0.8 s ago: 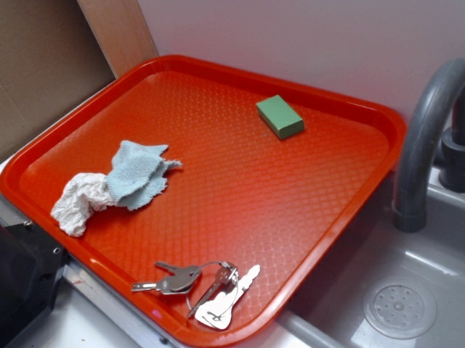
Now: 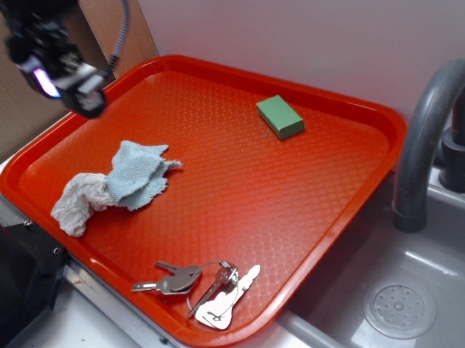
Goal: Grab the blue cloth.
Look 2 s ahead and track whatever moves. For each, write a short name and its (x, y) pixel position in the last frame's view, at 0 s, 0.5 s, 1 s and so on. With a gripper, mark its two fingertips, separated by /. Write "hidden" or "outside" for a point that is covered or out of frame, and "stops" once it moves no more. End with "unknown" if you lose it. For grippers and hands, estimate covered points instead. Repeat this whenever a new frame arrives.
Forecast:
light blue cloth: (138, 174) (137, 175) (134, 173) (126, 149) (121, 135)
robot's right gripper: (66, 84)/(94, 98) (115, 155)/(166, 151) (121, 159)/(151, 155) (127, 152)/(141, 150) (111, 78)/(122, 75)

